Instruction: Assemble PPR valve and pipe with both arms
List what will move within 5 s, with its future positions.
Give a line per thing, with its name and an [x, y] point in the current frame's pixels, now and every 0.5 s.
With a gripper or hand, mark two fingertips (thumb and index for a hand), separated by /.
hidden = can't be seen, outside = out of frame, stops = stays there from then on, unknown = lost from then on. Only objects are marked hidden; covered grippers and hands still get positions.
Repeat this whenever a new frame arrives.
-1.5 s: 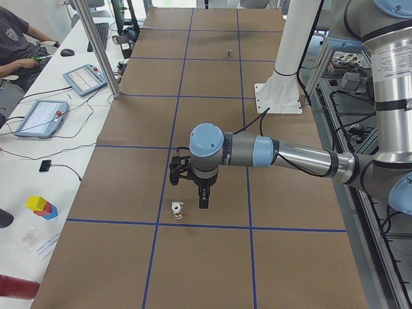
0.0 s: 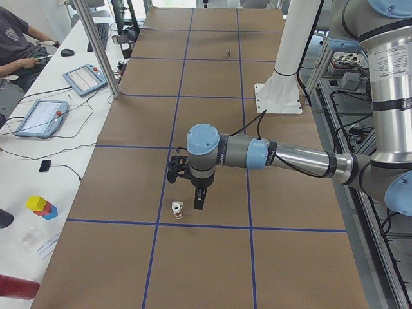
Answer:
white and brass PPR valve: [177, 210] [177, 210] [177, 210] [177, 210] [177, 210] [177, 210] [177, 210] [178, 210] [183, 173] [188, 135] [188, 109]
robot's left gripper: [200, 206]/[203, 184] [204, 207]/[206, 185] [201, 209]/[203, 187] [180, 210]/[185, 189] [176, 212]/[181, 192] [174, 215]/[179, 196] [173, 216]/[177, 199] [175, 211]/[177, 204] [175, 191]/[177, 184] [182, 137]/[183, 131] [194, 100]/[194, 95]

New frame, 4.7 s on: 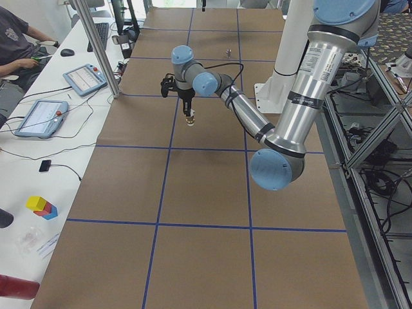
white and brass PPR valve: [190, 118] [187, 102] [183, 86] [184, 85] [186, 87] [188, 88] [190, 89] [192, 90] stops
robot's left gripper: [189, 116]/[189, 111] [192, 91]/[193, 87] [183, 83]/[183, 79] [182, 83]/[183, 79] [185, 86]/[185, 82] [187, 87]/[187, 83] [189, 87]/[189, 84] [190, 89]/[191, 85] stops

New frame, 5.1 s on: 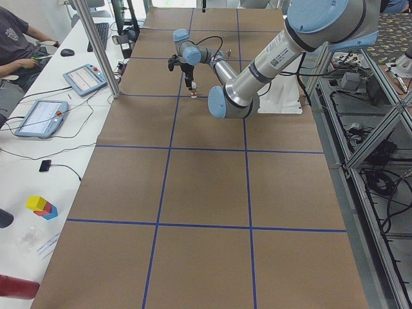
robot's left gripper: [191, 91]/[192, 83] [189, 89]/[191, 78] [191, 96]/[192, 84] [186, 102]/[188, 89] stops
robot's right gripper: [205, 14]/[204, 8] [204, 15]/[204, 9] [208, 29]/[209, 24] [219, 45]/[221, 40] [226, 52]/[229, 47] [226, 54]/[230, 48] [226, 55]/[230, 49] [228, 56]/[232, 50] [229, 56]/[232, 51] [230, 55]/[232, 53] [226, 55]/[228, 53]

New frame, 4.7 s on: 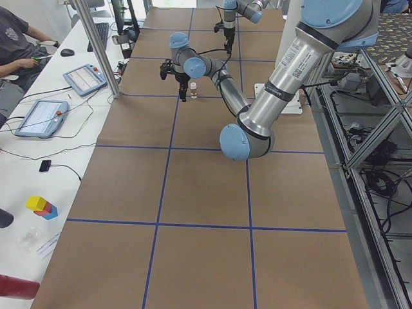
small metal pipe fitting: [229, 53] [217, 58] hidden hidden hidden hidden hidden hidden hidden hidden hidden
robot's left gripper: [184, 102]/[186, 90] [184, 103]/[187, 91] [187, 114]/[191, 101] [189, 122]/[194, 109] stops
robot's right gripper: [230, 55]/[231, 53] [219, 58]/[221, 56] [205, 66]/[207, 64] [195, 75]/[197, 72] [195, 75]/[196, 72] [194, 77]/[194, 74] [194, 80]/[194, 77] stops

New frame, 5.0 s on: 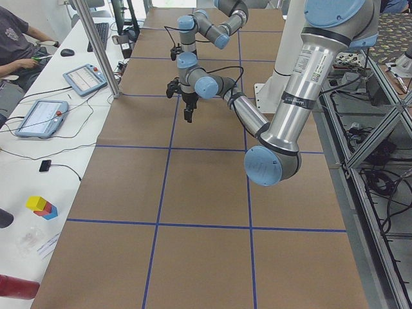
robot's left gripper: [190, 123]/[194, 110] [190, 123]/[194, 110] [190, 122]/[194, 109] [190, 122]/[194, 109] [190, 122]/[194, 109] [190, 121]/[195, 108] [190, 121]/[195, 108] [190, 120]/[195, 107] [186, 131]/[193, 117] [180, 153]/[189, 138] [172, 175]/[182, 158]
robot's right gripper: [195, 82]/[195, 80] [194, 82]/[194, 79] [194, 82]/[195, 80] [194, 83]/[195, 80] [194, 84]/[194, 81] [194, 85]/[195, 82] [194, 86]/[195, 78] [194, 76]/[195, 68] [200, 51]/[201, 45] [203, 26]/[202, 20] [211, 14]/[209, 8]

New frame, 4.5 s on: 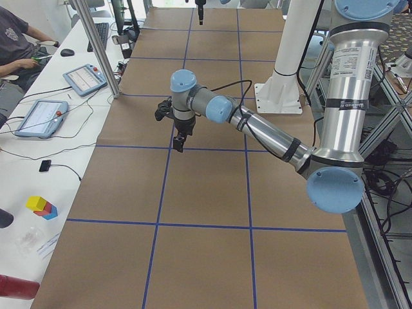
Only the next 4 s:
hand on the right: [54, 44]/[58, 46] outside outside outside outside outside outside outside [25, 58]/[31, 62]
robot's left gripper: [181, 151]/[190, 136] [172, 174]/[183, 157] [172, 187]/[180, 167] [176, 194]/[182, 173] [179, 197]/[184, 176] stops
robot's right gripper: [202, 28]/[202, 22] [210, 14]/[209, 8] stops

